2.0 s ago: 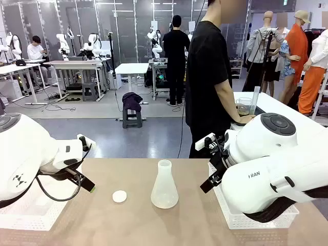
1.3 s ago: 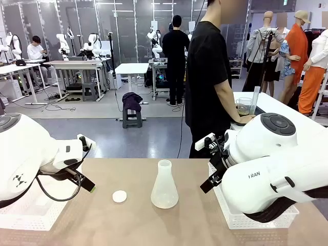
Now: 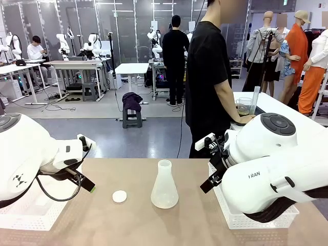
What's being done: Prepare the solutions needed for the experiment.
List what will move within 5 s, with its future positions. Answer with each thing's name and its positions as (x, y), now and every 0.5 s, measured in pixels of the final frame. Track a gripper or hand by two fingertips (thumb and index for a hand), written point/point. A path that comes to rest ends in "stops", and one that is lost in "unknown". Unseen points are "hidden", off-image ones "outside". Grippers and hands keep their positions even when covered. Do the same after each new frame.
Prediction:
plastic graduated cylinder: (254, 102) (254, 102) (254, 102) (254, 102) (254, 102) (254, 102) (254, 102) (253, 101) (228, 102) (185, 105) (157, 107)
clear plastic beaker: (244, 106) (244, 106) (244, 106) (244, 106) (244, 106) (244, 106) (244, 106) (244, 106) (238, 107) (209, 109) (187, 111)
hand on the left: (253, 116)/(256, 118) (253, 116)/(256, 118) (252, 115)/(255, 117) (251, 114)/(254, 116) (249, 112)/(253, 115) (249, 111)/(254, 113) (251, 109)/(255, 111) (251, 106)/(255, 109) (228, 107)/(231, 113) (185, 109)/(188, 116) (156, 110)/(159, 116)
hand on the right: outside outside outside outside (233, 100)/(238, 102) (234, 100)/(239, 100) (235, 98)/(241, 98) (235, 99)/(242, 97) (232, 97)/(238, 97) (208, 98)/(215, 100) (190, 99)/(196, 102)
robot's left gripper: (92, 190)/(75, 179) (92, 190)/(75, 179) (92, 190)/(75, 179) (97, 181)/(80, 173) (97, 166)/(85, 162) (99, 168)/(86, 164) (94, 149)/(92, 157) (65, 140)/(77, 156) (56, 135)/(72, 151) (61, 135)/(77, 151) (60, 136)/(76, 152)
robot's right gripper: (221, 176)/(204, 190) (221, 176)/(204, 190) (221, 176)/(204, 190) (220, 170)/(202, 181) (220, 158)/(201, 163) (216, 159)/(197, 165) (208, 155)/(192, 150) (207, 154)/(198, 140) (207, 152)/(206, 135) (210, 154)/(208, 138) (209, 155)/(208, 138)

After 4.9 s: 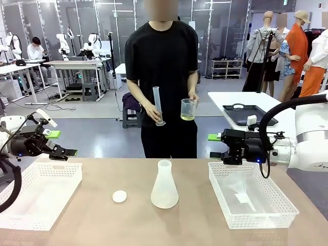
plastic graduated cylinder: (158, 107) (150, 108) (146, 117) (141, 125) (134, 130) (125, 135) (121, 136) (124, 134) (131, 133) stops
clear plastic beaker: (188, 110) (181, 114) (179, 129) (180, 139) (180, 142) (177, 140) (173, 139) (171, 142) (174, 143) (171, 143) (170, 144)
hand on the left: (157, 110)/(161, 116) (151, 112)/(152, 117) (148, 124)/(147, 130) (145, 130)/(141, 137) (138, 135)/(135, 143) (130, 141)/(127, 148) (128, 141)/(125, 149) (130, 138)/(127, 149) (137, 137)/(133, 146) stops
hand on the right: (191, 98)/(197, 101) (185, 103)/(191, 105) (185, 114)/(191, 119) (188, 124)/(194, 130) (186, 126)/(192, 130) (181, 124)/(187, 127) (177, 122)/(183, 126) (174, 125)/(181, 129) (178, 126)/(185, 131) (177, 127)/(183, 132) (177, 127)/(183, 133)
robot's right gripper: (209, 155)/(208, 138) (210, 153)/(204, 141) (231, 151)/(222, 155) (235, 152)/(227, 159) (237, 151)/(230, 159) (239, 146)/(241, 158) (238, 148)/(243, 159) (237, 150)/(243, 161) (236, 161)/(244, 170) (235, 167)/(244, 174) (234, 172)/(244, 178)

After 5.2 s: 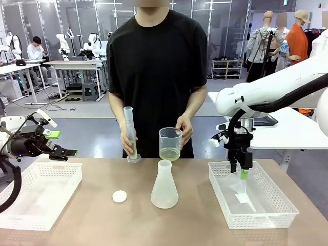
translucent plastic funnel: (239, 188) (239, 188) (239, 188) (239, 186) (235, 173) (233, 152) (233, 139) (233, 138) (233, 138) (227, 137) (193, 128)
robot's right gripper: (234, 174)/(244, 180) (238, 179)/(246, 182) (240, 180)/(243, 181) (241, 178)/(242, 178) (237, 167)/(238, 168) (233, 146)/(233, 147) (234, 135)/(234, 136) (234, 136)/(234, 137) (234, 135)/(234, 136) (229, 133)/(230, 134) (197, 126)/(197, 128)

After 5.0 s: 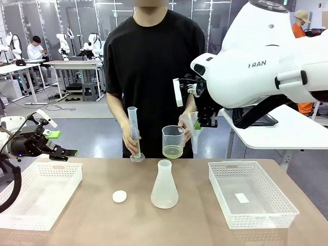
translucent plastic funnel: (193, 128) (170, 129) (162, 132) (162, 134) (162, 138) (163, 145) (164, 150) (164, 156) (165, 159) stops
robot's right gripper: (197, 126)/(197, 128) (173, 128)/(173, 129) (167, 132)/(168, 133) (167, 134)/(167, 135) (166, 138)/(167, 139) (167, 144)/(167, 146) (166, 150)/(166, 151) (167, 156)/(168, 158) (166, 158)/(168, 163) (165, 157)/(169, 167) (166, 157)/(169, 167)

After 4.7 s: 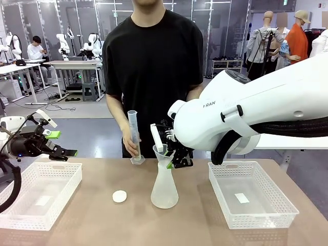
plastic graduated cylinder: (135, 137) (134, 138) (134, 139) (134, 139) (134, 136) (134, 130) (133, 131) (133, 132) (132, 131) (132, 129) (131, 127)
clear plastic beaker: (175, 143) hidden hidden (183, 141) (184, 137) (186, 130) (186, 130) (186, 132) stops
hand on the left: (140, 140)/(137, 148) (140, 141)/(136, 149) (139, 142)/(135, 149) (138, 142)/(134, 148) (135, 134)/(133, 141) (129, 123)/(131, 132) (128, 121)/(131, 131) (128, 121)/(131, 132) (127, 119)/(130, 131) (126, 118)/(130, 129) (126, 116)/(130, 127)
hand on the right: outside outside outside outside outside (187, 109)/(193, 113) (184, 112)/(191, 116) (179, 115)/(188, 117) (175, 117)/(184, 118) (173, 118)/(182, 118) (170, 118)/(178, 117)
robot's right gripper: (166, 157)/(169, 167) (166, 157)/(169, 167) (164, 156)/(168, 167) (161, 146)/(167, 165) (191, 124)/(197, 147) (227, 124)/(233, 146) (226, 125)/(232, 147) (229, 144)/(226, 160) (227, 159)/(221, 158) (230, 161)/(227, 148) (225, 158)/(222, 141)

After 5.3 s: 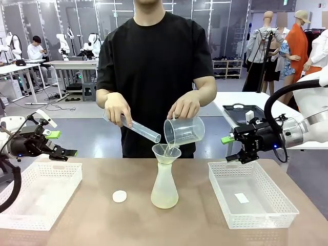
plastic graduated cylinder: (132, 126) (133, 125) (134, 125) (135, 125) (135, 128) (133, 131) (133, 134) (152, 131) (188, 129) (219, 149) (224, 159)
clear plastic beaker: (184, 131) (184, 131) (184, 131) (182, 130) (183, 134) (186, 136) (187, 133) (203, 135) (235, 144) (245, 164) (246, 172)
hand on the left: (127, 115)/(131, 127) (128, 114)/(132, 126) (130, 118)/(134, 129) (133, 128)/(138, 138) (136, 131)/(136, 138) (137, 133)/(134, 138) (137, 135)/(135, 142) (151, 129)/(155, 137) (186, 126)/(191, 135) (217, 146)/(218, 154) (224, 157)/(224, 167)
hand on the right: (168, 118)/(176, 117) (167, 120)/(174, 118) (172, 118)/(178, 118) (186, 112)/(191, 117) (190, 114)/(195, 120) (190, 118)/(196, 122) (189, 118)/(196, 121) (200, 120)/(208, 122) (233, 126)/(242, 129) (247, 147)/(256, 152) (250, 155)/(259, 159)
robot's right gripper: (226, 160)/(222, 142) (226, 160)/(221, 143) (226, 160)/(221, 143) (226, 160)/(222, 143) (226, 160)/(222, 143) (226, 160)/(222, 143) (225, 159)/(221, 142) (213, 145)/(202, 135) (202, 142)/(187, 144) (203, 142)/(188, 144) (199, 140)/(183, 143)

